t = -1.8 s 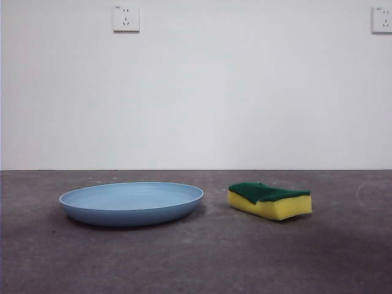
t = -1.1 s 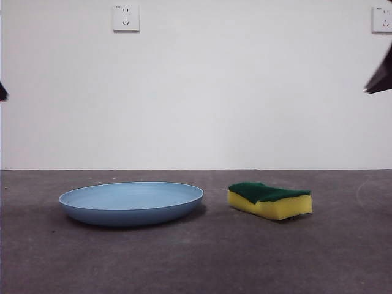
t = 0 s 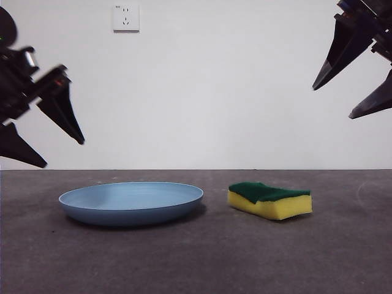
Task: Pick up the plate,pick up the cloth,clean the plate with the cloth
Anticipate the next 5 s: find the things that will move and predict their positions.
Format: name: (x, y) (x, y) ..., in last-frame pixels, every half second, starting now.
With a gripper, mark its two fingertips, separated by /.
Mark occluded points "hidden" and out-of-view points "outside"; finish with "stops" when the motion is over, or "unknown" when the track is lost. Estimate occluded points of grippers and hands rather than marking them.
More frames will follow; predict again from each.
blue plate: (131, 203) (131, 203) (131, 202) (137, 176) (138, 141) (128, 120) (136, 155) (184, 174) (215, 163) (218, 164) (227, 158)
yellow and green sponge: (270, 201) (270, 201) (270, 201) (270, 201) (270, 201) (268, 202) (257, 178) (216, 152) (213, 156) (215, 146) (266, 152)
left gripper: (83, 143)/(45, 165) (100, 185)/(64, 205) (92, 197)/(77, 201) (91, 169)/(82, 171) (88, 134)/(82, 134) (79, 110)/(73, 110) (87, 138)/(82, 137) (129, 158)/(123, 158) (155, 149)/(149, 150) (159, 149)/(153, 149) (167, 143)/(162, 143)
right gripper: (314, 89)/(350, 117) (314, 89)/(350, 117) (313, 89)/(349, 117) (282, 91)/(312, 108) (259, 126)/(285, 133) (257, 184)/(275, 185) (256, 175)/(263, 172) (216, 149)/(223, 147) (212, 154)/(219, 152) (216, 145)/(223, 144) (263, 153)/(268, 152)

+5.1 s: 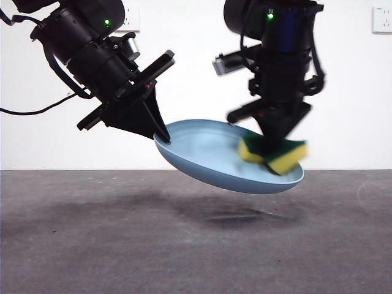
blue plate: (228, 157) (165, 180) (144, 196) (142, 200) stops
yellow and green sponge: (272, 153) (197, 140) (209, 92) (241, 144) (264, 191) (270, 200) stops
left gripper: (168, 142)/(163, 143) (115, 157)/(110, 156) (95, 184)/(89, 183) (104, 132)/(76, 135) (108, 57)/(67, 68) (97, 63)/(65, 71) outside outside outside outside outside
right gripper: (268, 154)/(274, 153) (199, 137)/(206, 134) (211, 88)/(218, 87) (240, 140)/(247, 138) (257, 188)/(274, 185) (258, 119)/(287, 124) outside outside outside outside outside

